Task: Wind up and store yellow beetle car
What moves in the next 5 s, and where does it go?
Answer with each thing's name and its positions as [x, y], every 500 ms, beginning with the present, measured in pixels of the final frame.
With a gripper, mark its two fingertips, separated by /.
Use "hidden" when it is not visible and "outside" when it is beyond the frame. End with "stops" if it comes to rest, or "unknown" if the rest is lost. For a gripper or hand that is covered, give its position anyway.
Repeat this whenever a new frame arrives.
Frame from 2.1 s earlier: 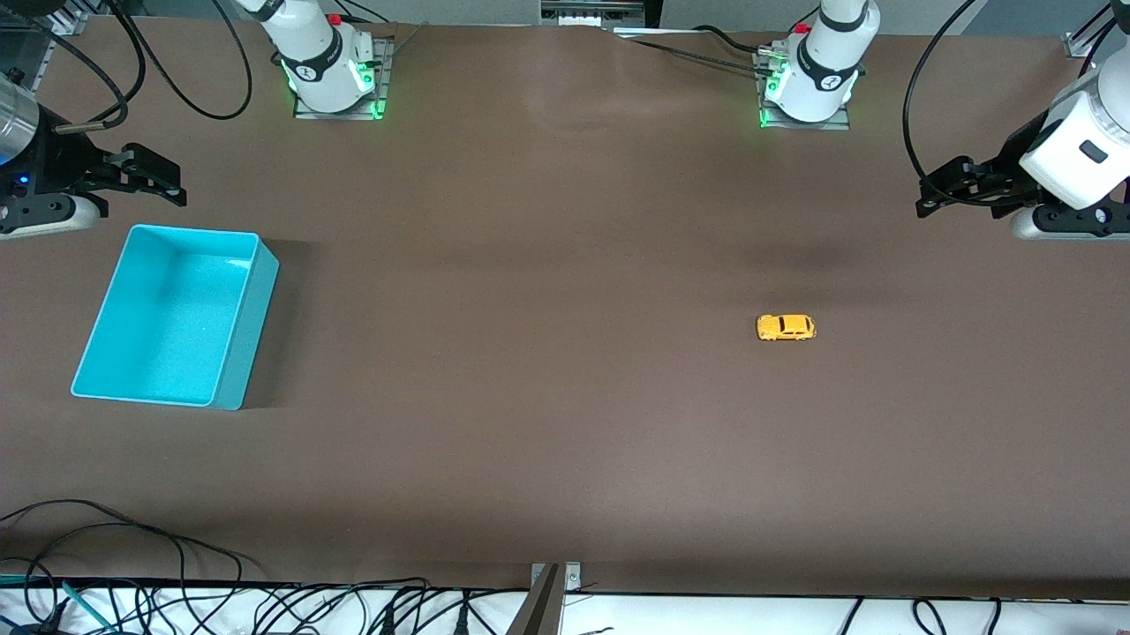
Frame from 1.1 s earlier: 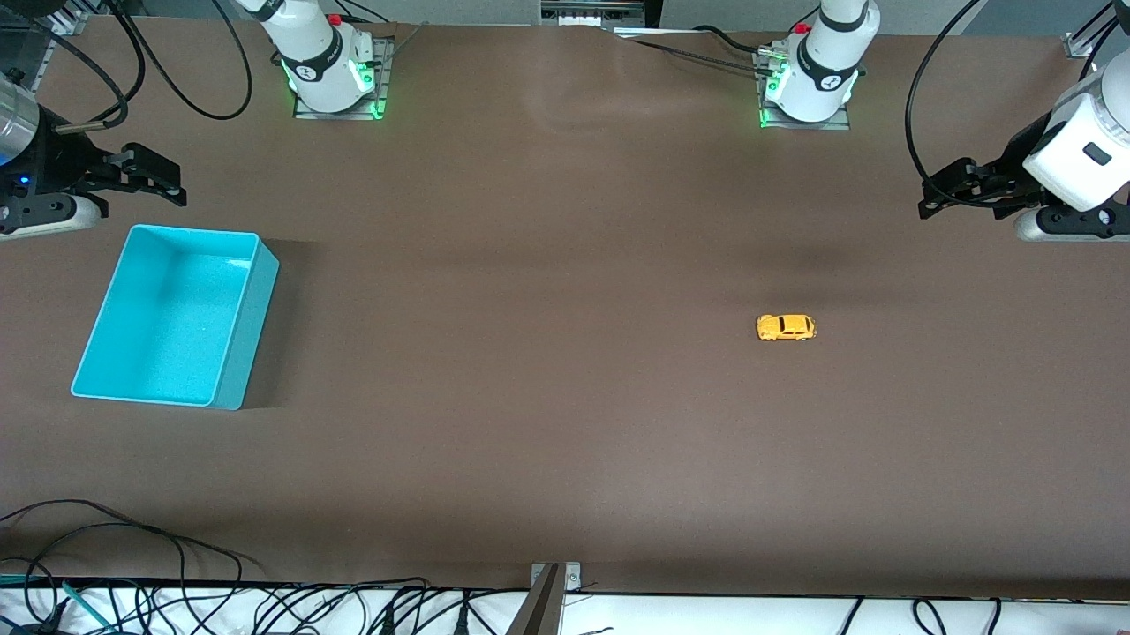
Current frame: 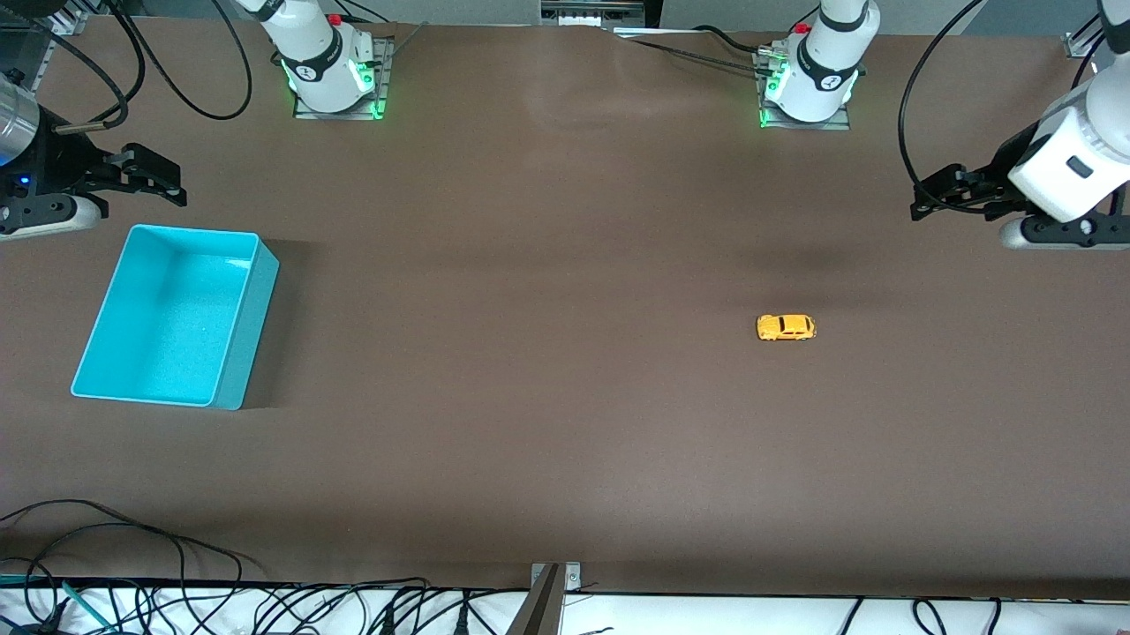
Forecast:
yellow toy beetle car: [786, 326] [786, 326] [786, 326] [786, 326] [786, 326] [786, 326] [786, 326] [786, 326] [787, 326] [816, 328] [872, 335]
robot's left gripper: [916, 212]/[983, 213] [897, 216]/[957, 241] [862, 245]/[904, 284] [818, 273]/[844, 320] [799, 290]/[813, 336] [785, 303]/[793, 347] [785, 303]/[790, 346] [785, 315]/[786, 337] [786, 315]/[787, 336] [815, 319]/[816, 340] [875, 325]/[877, 346]

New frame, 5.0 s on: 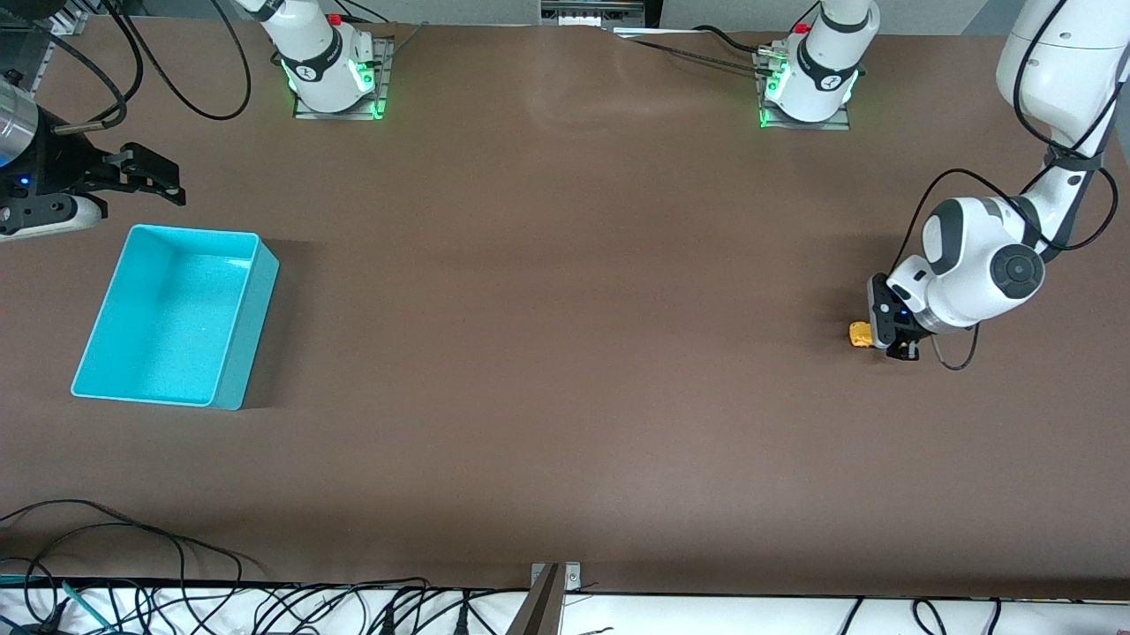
yellow toy beetle car: [878, 335] [893, 337] [903, 337] [909, 338] [897, 337] [836, 330] [775, 324] [678, 314] [483, 294] [325, 279] [304, 279]
robot's left gripper: [878, 325]/[880, 346] [892, 325]/[894, 346] [904, 327]/[906, 348] [911, 328]/[914, 349] [912, 328]/[915, 349] [917, 330]/[919, 362] [933, 310]/[934, 355] [971, 272]/[977, 322] [995, 249]/[1008, 304] [992, 244]/[1009, 299] [988, 243]/[1009, 299]

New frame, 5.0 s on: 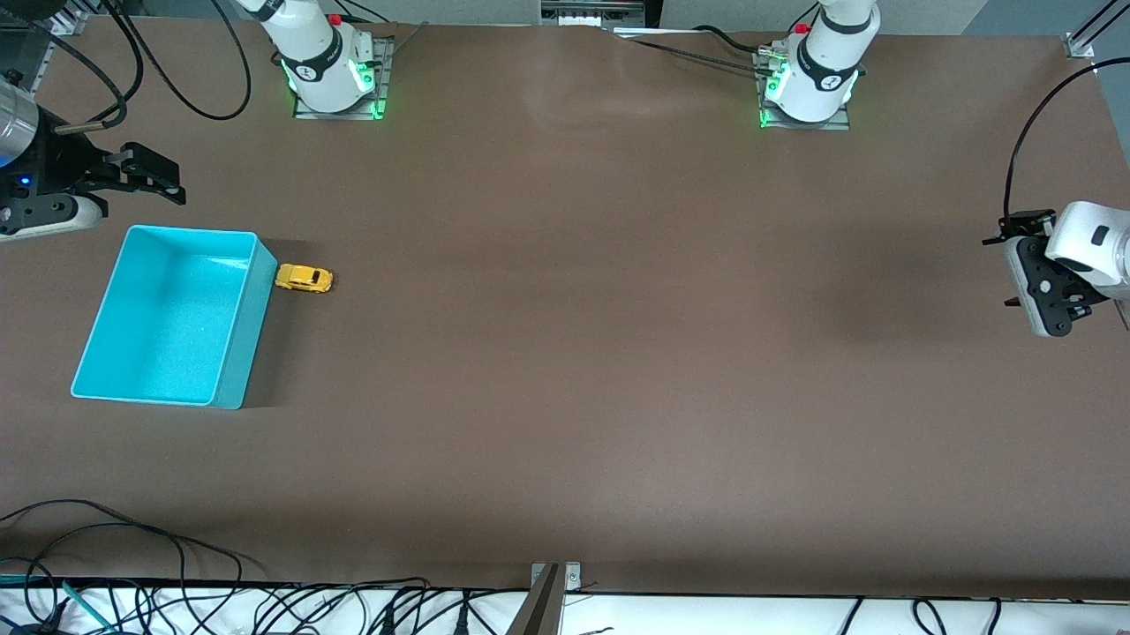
robot's left gripper: [990, 243]/[1010, 299] [952, 227]/[986, 282] [919, 209]/[974, 257] [924, 211]/[999, 235] [921, 193]/[991, 213] [918, 188]/[987, 202] stops
robot's right gripper: [108, 210]/[179, 197] [111, 211]/[182, 198] [141, 221]/[209, 206] [174, 244]/[238, 228] [221, 264]/[274, 236] [257, 277]/[295, 238] [275, 285]/[299, 241] [280, 287]/[300, 244] [289, 293]/[306, 253] [295, 298]/[311, 259] [303, 290]/[311, 270]

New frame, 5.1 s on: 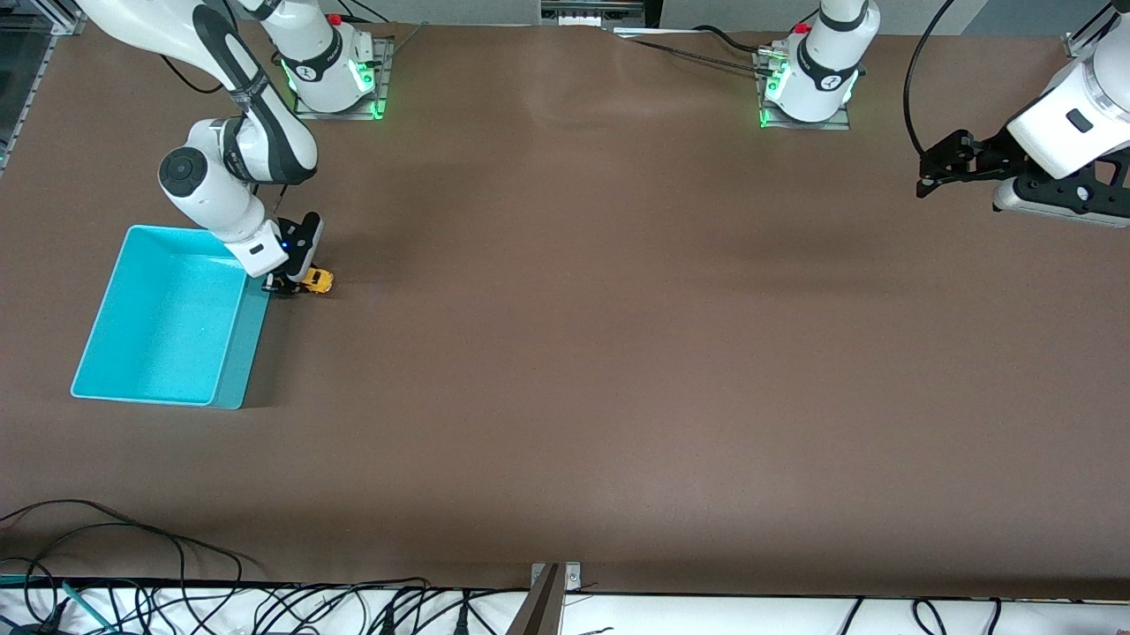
yellow toy beetle car: [305, 279] [293, 278] [261, 275] [229, 272] [201, 271] [187, 274] [193, 281] stops
robot's right gripper: [304, 290]/[311, 271] [291, 290]/[298, 270] [282, 285]/[288, 263] [250, 287]/[250, 264] [197, 282]/[194, 261] [193, 286]/[188, 266] [200, 293]/[194, 275] [202, 296]/[193, 262] [182, 306]/[172, 265] [171, 306]/[170, 258] [171, 307]/[193, 255]

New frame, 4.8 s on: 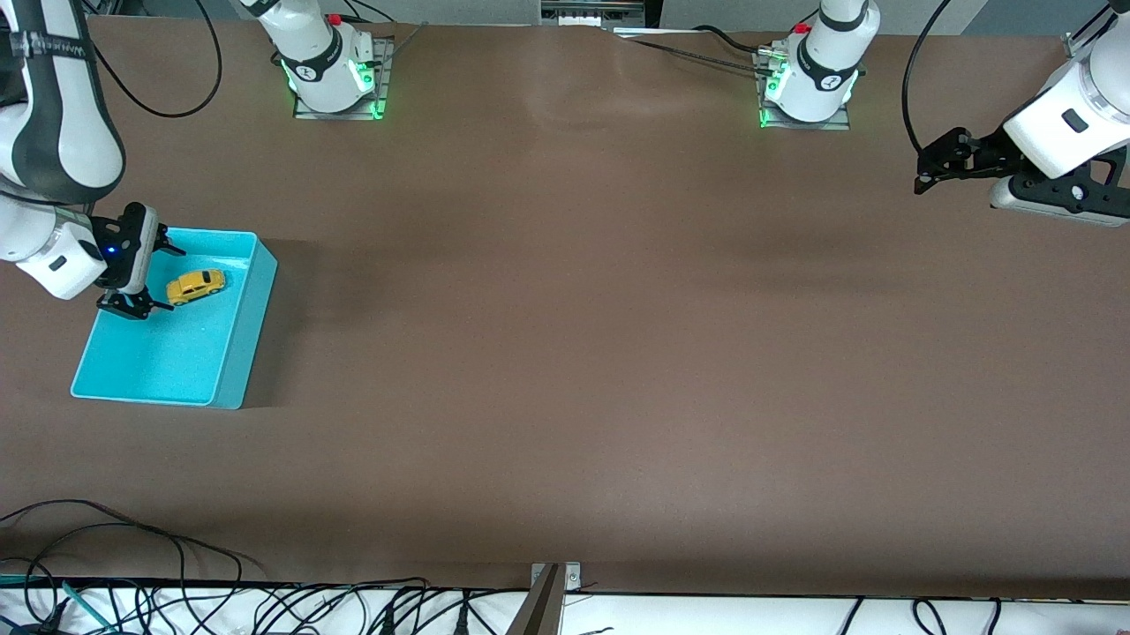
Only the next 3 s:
robot's right gripper: [170, 307]/[181, 257] [178, 297]/[214, 248] [156, 266]/[217, 235] [111, 214]/[187, 197] [91, 208]/[168, 196] [84, 218]/[161, 209] [115, 219]/[185, 206]

